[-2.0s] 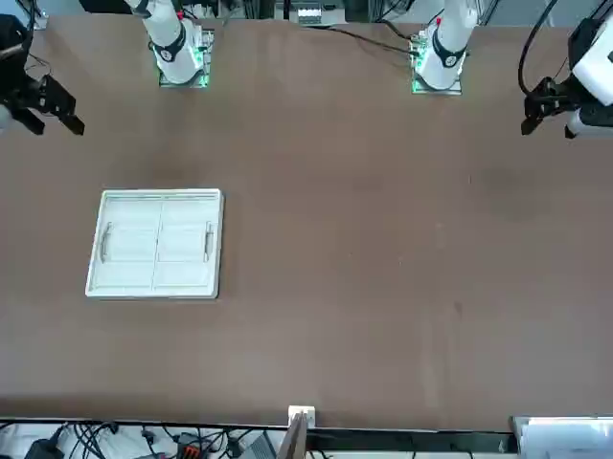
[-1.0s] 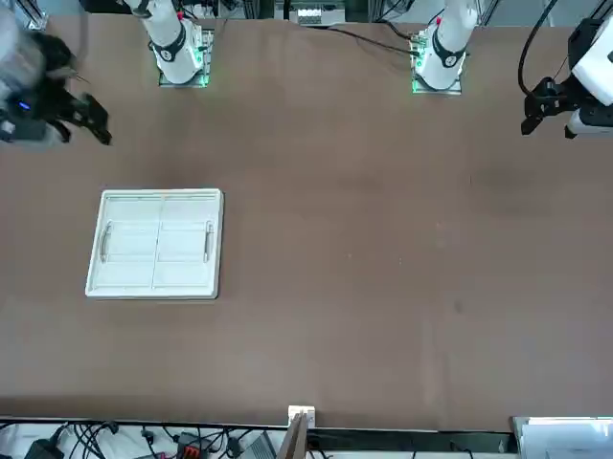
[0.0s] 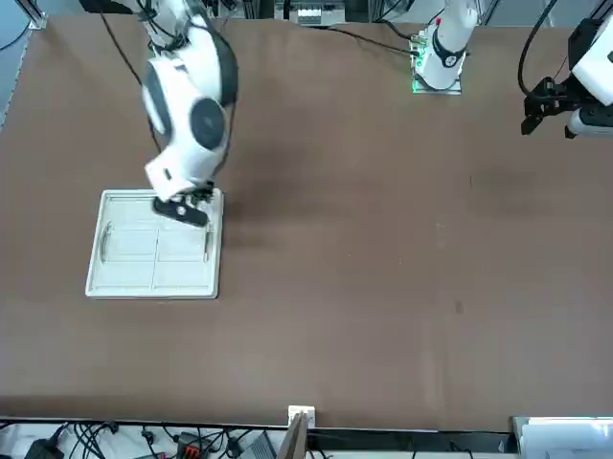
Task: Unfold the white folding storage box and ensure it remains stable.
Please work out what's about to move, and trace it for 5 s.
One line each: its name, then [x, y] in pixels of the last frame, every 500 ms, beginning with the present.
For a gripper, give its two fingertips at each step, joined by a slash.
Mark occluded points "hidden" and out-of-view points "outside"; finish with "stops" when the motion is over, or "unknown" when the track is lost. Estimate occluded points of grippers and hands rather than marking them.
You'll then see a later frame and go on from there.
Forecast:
left gripper: [207, 203]/[186, 201] [207, 220]/[203, 227] [208, 226]/[215, 239] [205, 234]/[214, 244] [204, 237]/[213, 245] [202, 238]/[211, 245] [202, 238]/[210, 244] [201, 238]/[210, 244] [203, 238]/[210, 243] stops

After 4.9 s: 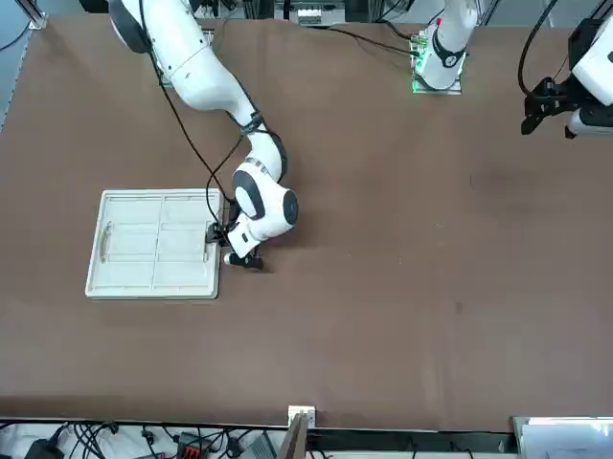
white folding storage box: [156, 244] [156, 244] [155, 243] [154, 242] [151, 241] [148, 240] [146, 239] [144, 238] [142, 237] [140, 235] [134, 230]
left gripper: [207, 238]/[210, 242] [208, 238]/[210, 242] [206, 237]/[208, 240] [204, 235]/[206, 239] [202, 233]/[205, 237] [201, 231]/[204, 235] [200, 229]/[203, 233] [198, 227]/[200, 231] [195, 225]/[198, 229] [193, 223]/[195, 227] [190, 216]/[193, 221]

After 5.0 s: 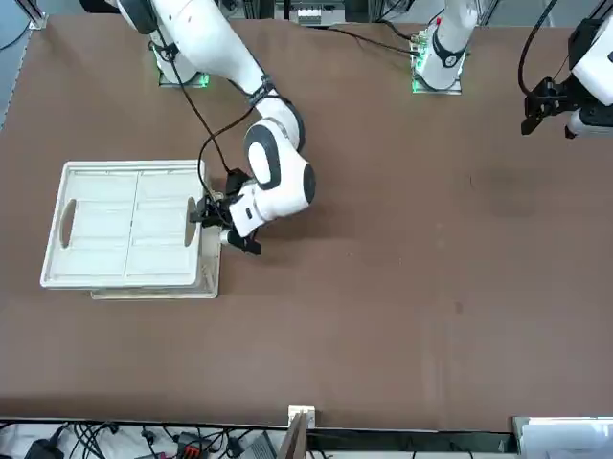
left gripper: [190, 216]/[193, 221] [189, 216]/[192, 221] [188, 217]/[191, 222] [188, 216]/[191, 220] [188, 214]/[191, 219] [188, 213]/[191, 218] [189, 211]/[194, 217] [196, 204]/[208, 212] [194, 200]/[211, 209] [172, 192]/[191, 198] [162, 191]/[158, 199]

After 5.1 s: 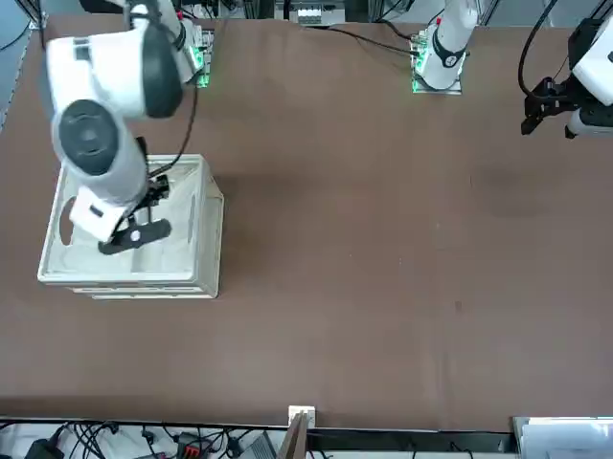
left gripper: [161, 191]/[149, 201] [162, 207]/[154, 214] [162, 222]/[158, 228] [164, 233]/[162, 237] [168, 231]/[166, 235] [176, 230]/[175, 234] [184, 232]/[183, 236] [193, 234]/[192, 239] [195, 234]/[194, 240] [189, 233]/[188, 239] [169, 227]/[166, 234]

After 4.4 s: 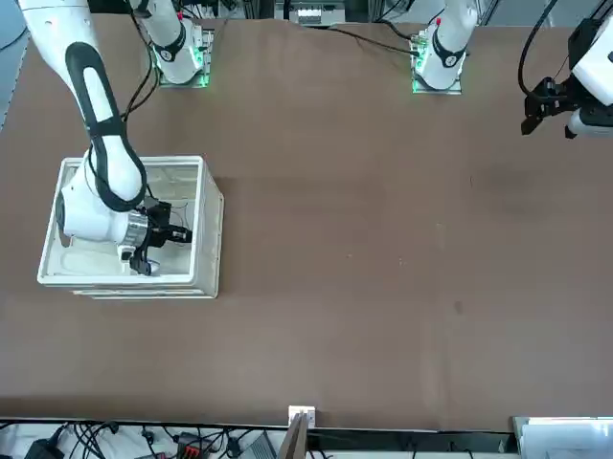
left gripper: [194, 235]/[193, 241] [174, 228]/[172, 235] [153, 221]/[150, 229] [134, 216]/[130, 225] [104, 219]/[101, 226] [74, 229]/[74, 235] [73, 229]/[73, 235] [100, 220]/[92, 229] [97, 206]/[79, 215] [95, 193]/[66, 201] [82, 175]/[42, 182]

